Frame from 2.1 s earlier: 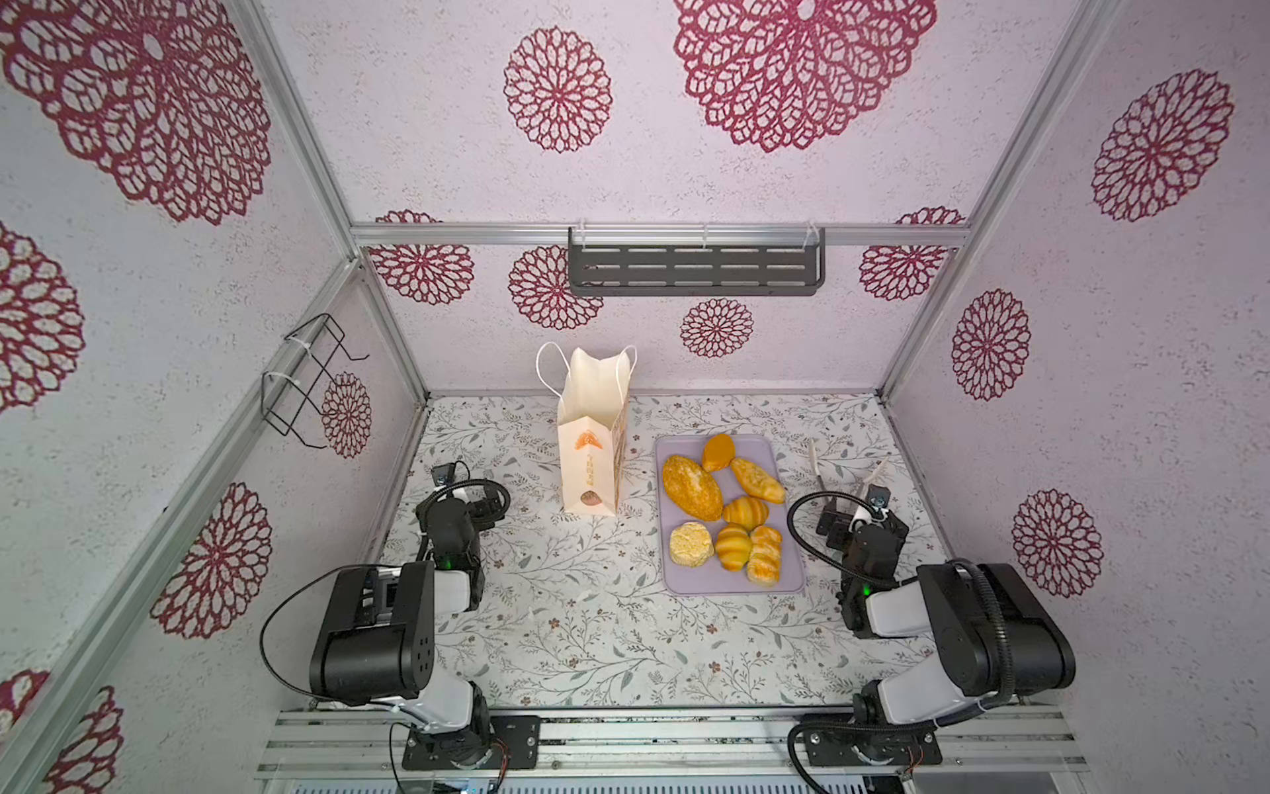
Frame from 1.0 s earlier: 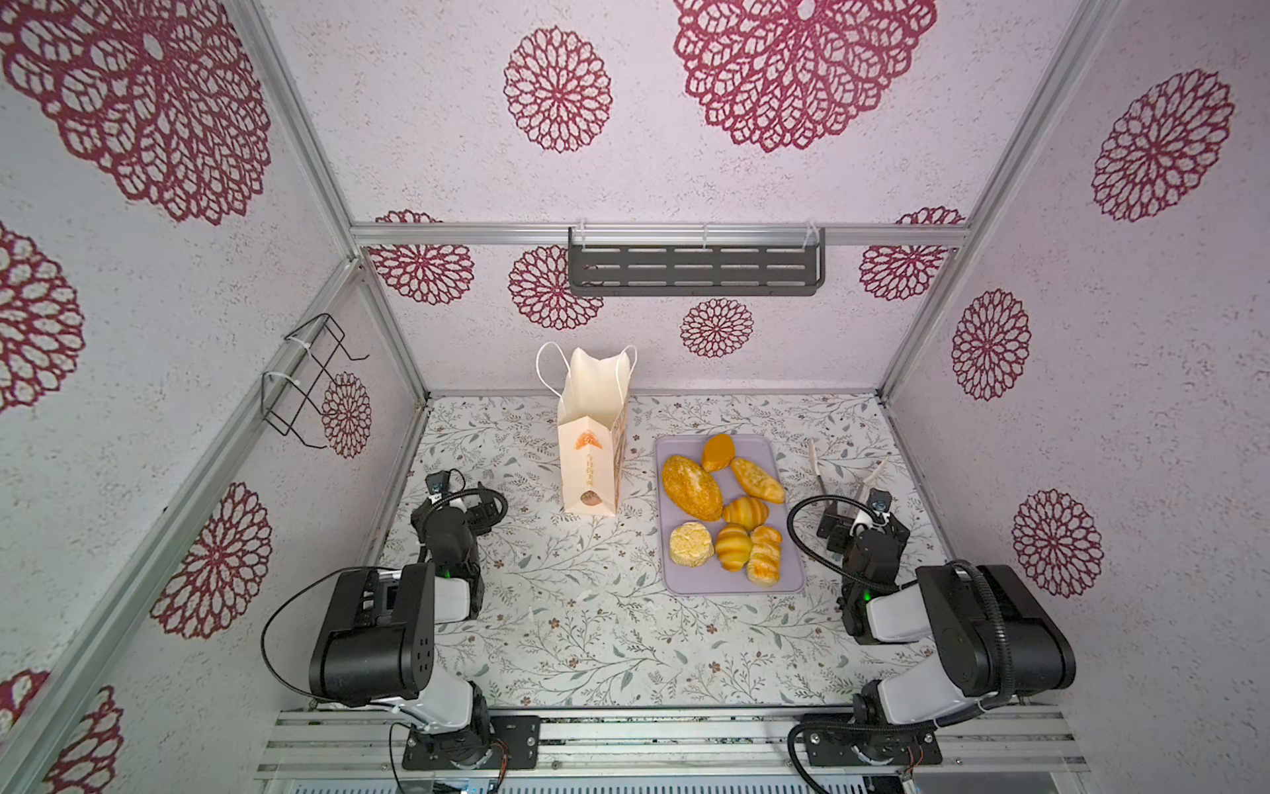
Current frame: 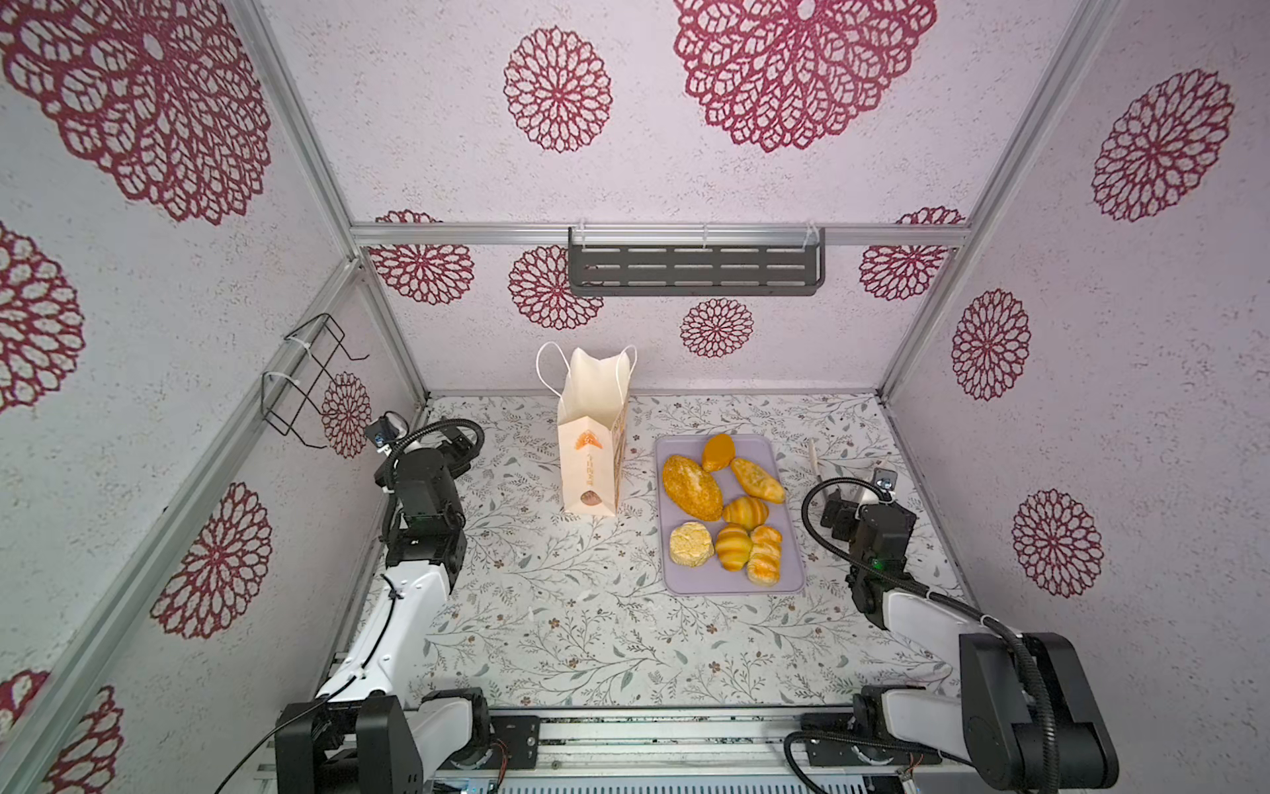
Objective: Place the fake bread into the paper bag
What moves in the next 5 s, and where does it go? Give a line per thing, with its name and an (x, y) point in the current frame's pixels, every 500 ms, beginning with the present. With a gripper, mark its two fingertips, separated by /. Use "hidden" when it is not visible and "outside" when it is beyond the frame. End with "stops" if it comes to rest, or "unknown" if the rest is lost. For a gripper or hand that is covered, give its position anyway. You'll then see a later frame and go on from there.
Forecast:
white paper bag: (591, 433) (591, 433) (591, 433) (591, 433) (591, 433) (591, 433) (592, 433) (593, 434) (593, 441) (590, 463) (591, 470)
robot's left gripper: (398, 452)/(445, 421) (445, 418)/(488, 395) (479, 384)/(518, 366) (529, 369)/(571, 356) (548, 393)/(593, 383) (547, 398)/(593, 390) (555, 396)/(579, 392) (566, 394)/(566, 394) (563, 403)/(564, 403) (556, 429)/(557, 429) (555, 438)/(556, 438)
robot's right gripper: (837, 493)/(891, 505) (831, 470)/(884, 481) (816, 477)/(867, 486) (815, 481)/(866, 489) (814, 481)/(865, 490) (814, 481)/(866, 489) (814, 482)/(866, 492) (816, 481)/(866, 492) (827, 479)/(880, 492) (841, 479)/(895, 494) (828, 505)/(879, 514)

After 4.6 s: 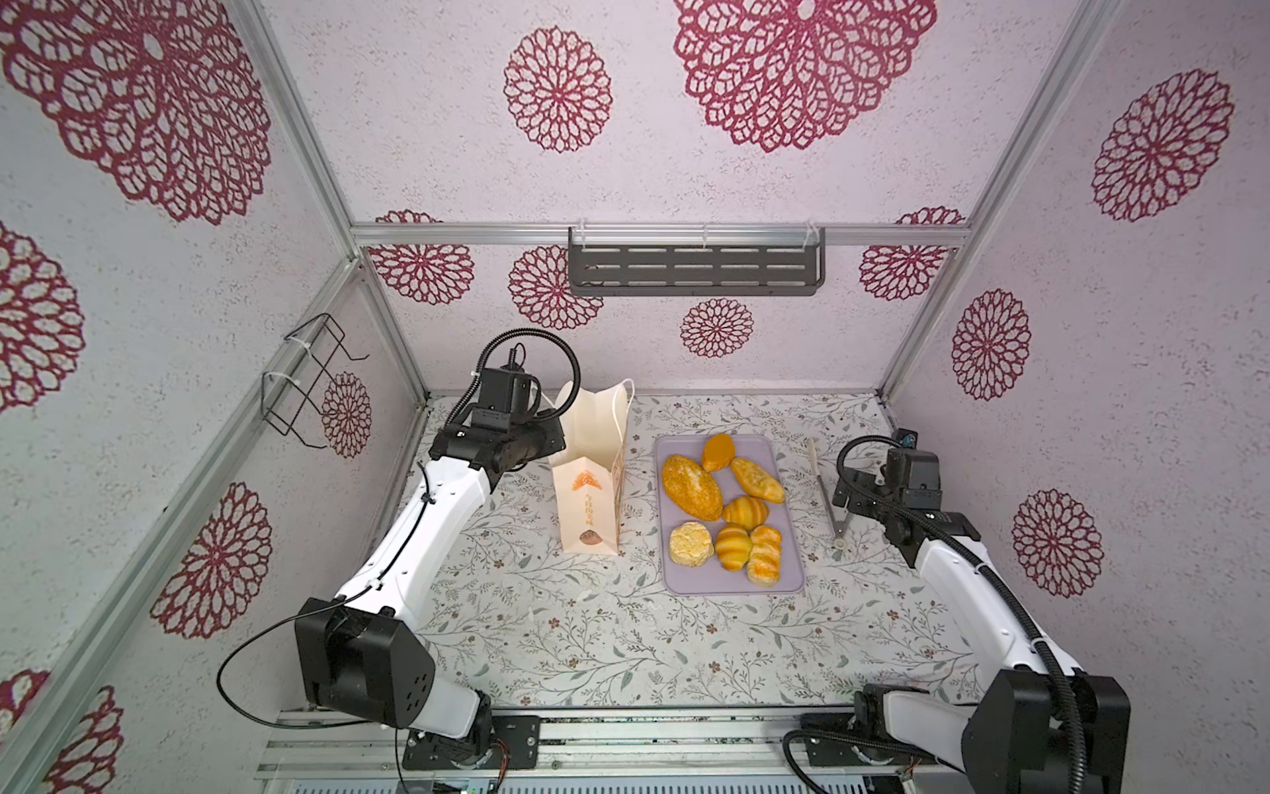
white-tipped tongs: (841, 486) (841, 486) (841, 486) (841, 486) (841, 486) (840, 486) (839, 486) (838, 484) (837, 472) (824, 476) (810, 496)
robot's left gripper: (555, 434)/(556, 433) (554, 438)/(561, 435) (533, 437)/(568, 425) (514, 397)/(563, 381) (456, 397)/(506, 376) (460, 403)/(509, 383) (465, 403)/(512, 383) stops
robot's right gripper: (843, 481)/(897, 496) (826, 508)/(878, 517) (826, 512)/(877, 518) (824, 504)/(873, 508) (820, 497)/(867, 502) (821, 500)/(865, 505) (824, 497)/(862, 505) (826, 497)/(857, 505) (828, 485)/(858, 494) (808, 483)/(840, 488) (799, 512)/(830, 516)

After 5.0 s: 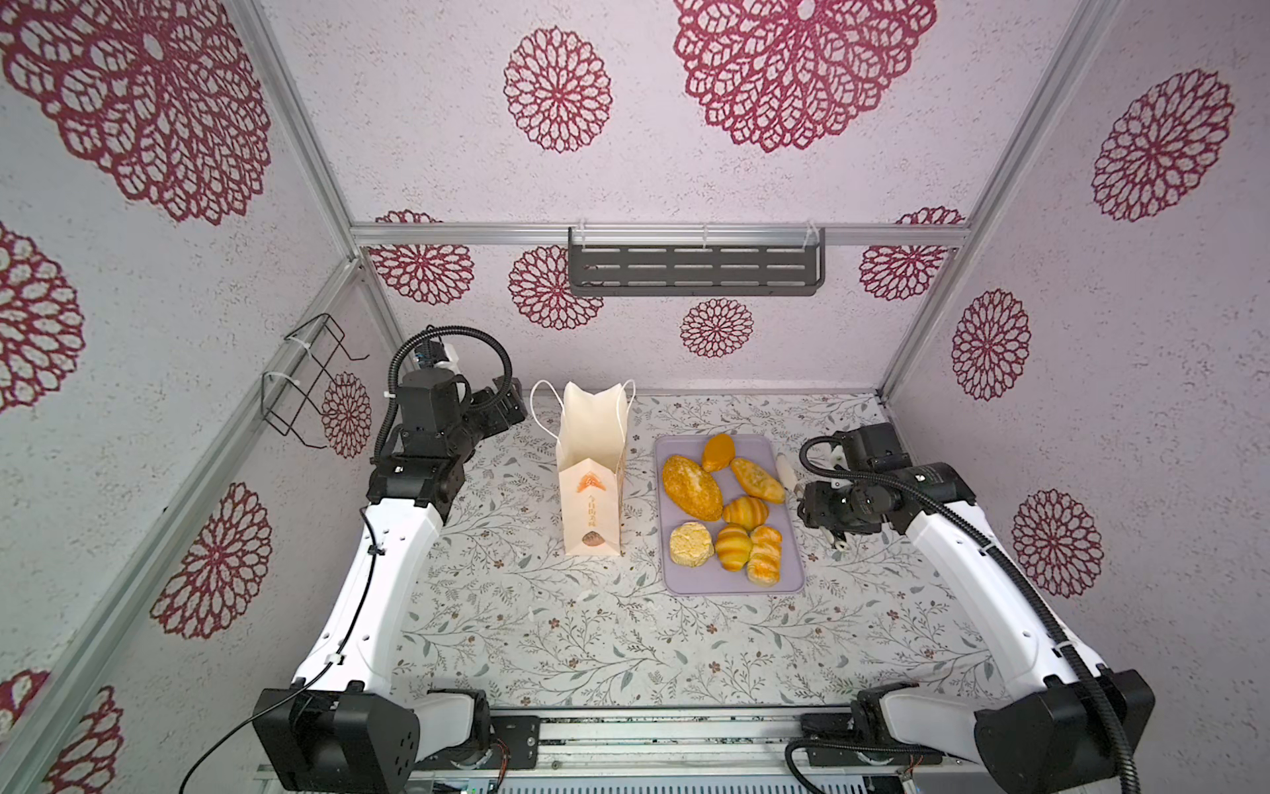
white-tipped tongs: (810, 496) (812, 522) (818, 532) (814, 547) (808, 563) (797, 574) (790, 576) (785, 574) (786, 576) (791, 569) (793, 558)
ridged oblong bread roll: (764, 554) (764, 554) (764, 554) (764, 554) (764, 554) (764, 554) (764, 554) (764, 554) (764, 554) (765, 542) (765, 525)
robot's left gripper: (471, 403)/(519, 383) (491, 405)/(538, 389) (514, 401)/(548, 390) (539, 397)/(540, 397) stops
robot's right gripper: (799, 512)/(830, 516) (800, 536)/(830, 541) (805, 546)/(834, 552) (806, 559)/(835, 565) (797, 575)/(825, 581) (782, 590)/(808, 595) (779, 598)/(804, 602) (772, 591)/(795, 594) (777, 593)/(790, 595) (781, 581)/(794, 583) (782, 574)/(795, 576)

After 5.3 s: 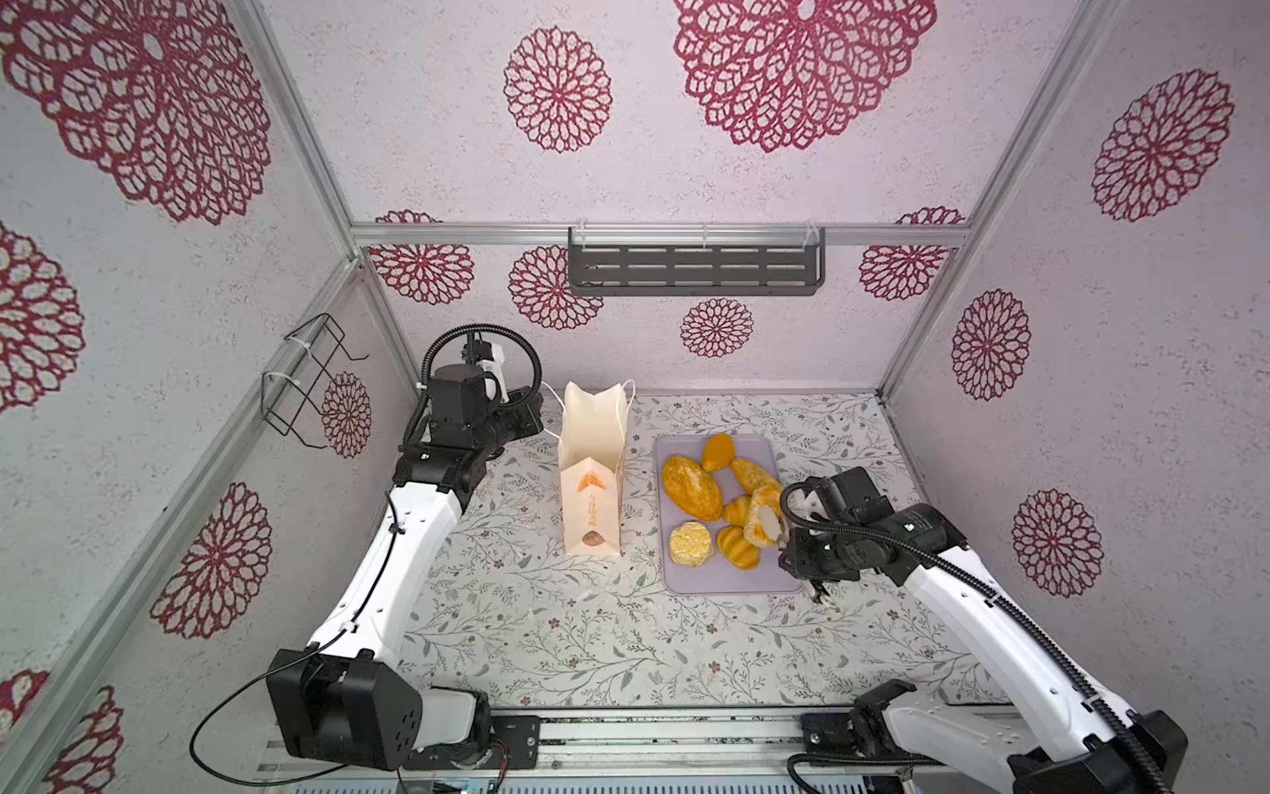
white-tipped tongs: (792, 552) (788, 536) (783, 514) (778, 490) (761, 456) (722, 429) (669, 419) (635, 439) (639, 461) (647, 463) (642, 453)
ridged oblong bread roll: (764, 516) (758, 494) (748, 463) (737, 432) (719, 397) (677, 369) (619, 359) (583, 387) (597, 419) (609, 421) hidden
robot's right gripper: (780, 564)/(792, 565) (774, 545)/(786, 547) (771, 532)/(783, 533) (761, 499)/(772, 500) (746, 466)/(757, 467) (714, 437)/(725, 436) (658, 434)/(669, 430) (625, 454)/(637, 450) (631, 479)/(642, 475) stops

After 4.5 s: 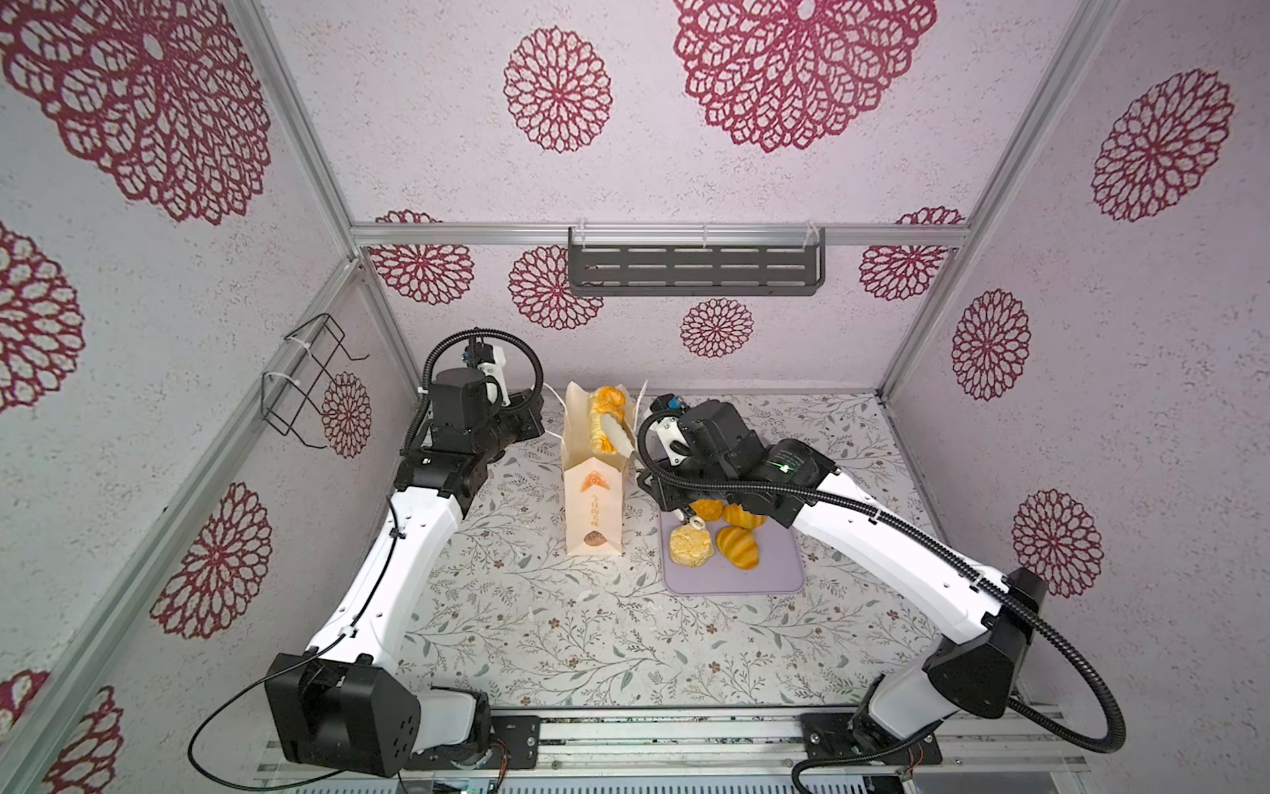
white-tipped tongs: (647, 463) (642, 453) (638, 443) (671, 453) (714, 467) (738, 489) (750, 517) (745, 531) (737, 543) (734, 555) (733, 565)
robot's left gripper: (541, 399)/(542, 399) (541, 400)/(542, 399) (541, 400)/(542, 399) (540, 403)/(541, 403) (544, 404)/(545, 404) (546, 406)/(547, 406) (568, 414)/(569, 413) (551, 412)/(552, 412) stops
robot's right gripper: (639, 482)/(651, 478) (635, 479)/(652, 473) (632, 468)/(652, 461) (643, 439)/(664, 433) (699, 476)/(721, 474) (734, 507)/(758, 507) (735, 536)/(758, 540) (728, 550)/(751, 555) (727, 560)/(750, 566) (719, 570)/(741, 579) (716, 583)/(738, 592)

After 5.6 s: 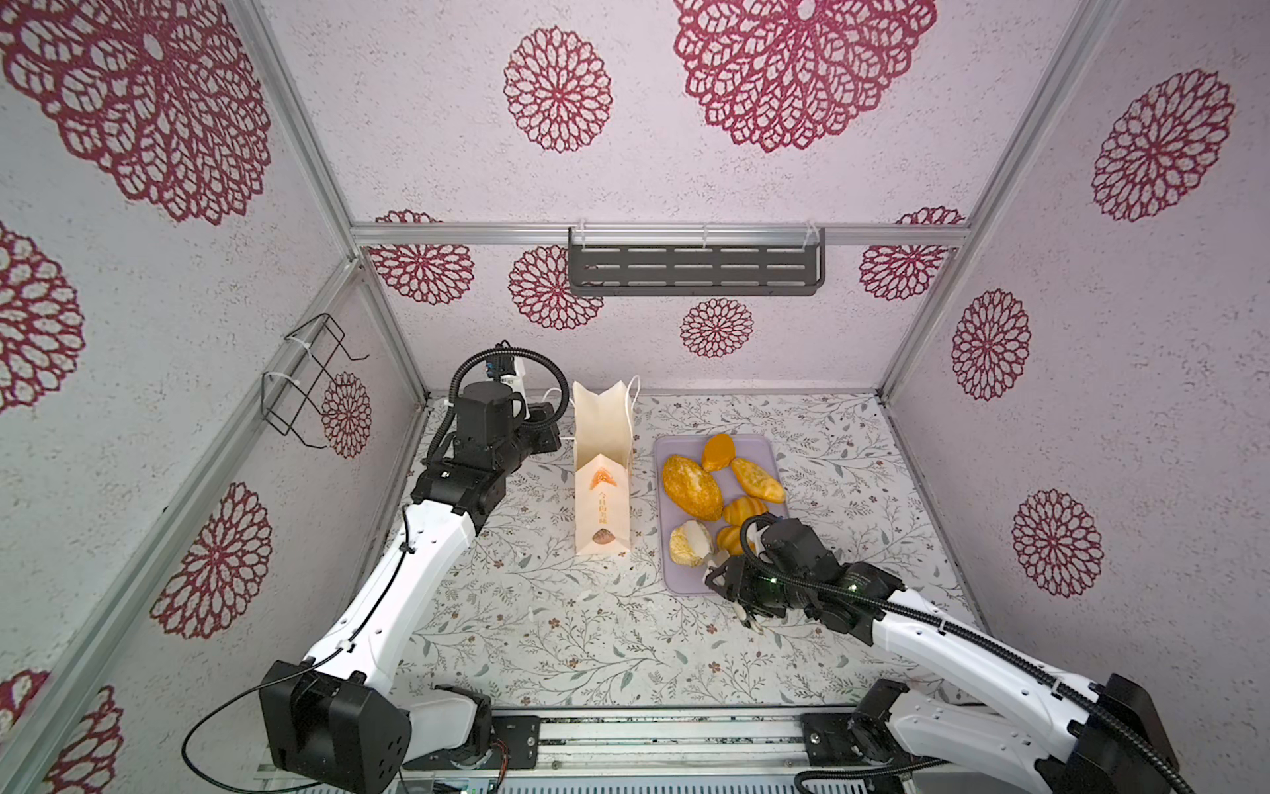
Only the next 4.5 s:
white-tipped tongs: (724, 570) (722, 572) (720, 574) (724, 570) (731, 561) (727, 537) (727, 520) (723, 497) (719, 470) (712, 445)
round pale bun: (690, 544) (690, 544) (690, 544) (694, 537) (697, 520) (693, 491) (690, 468) (686, 439) (681, 410) (669, 382)
robot's right gripper: (707, 581)/(728, 591) (705, 586)/(724, 596) (706, 586)/(718, 593) (711, 584)/(720, 589) (718, 575)/(727, 579) (712, 546)/(721, 550) (713, 532)/(722, 534) (709, 505)/(719, 507) (705, 479)/(715, 480) (697, 458)/(707, 458)

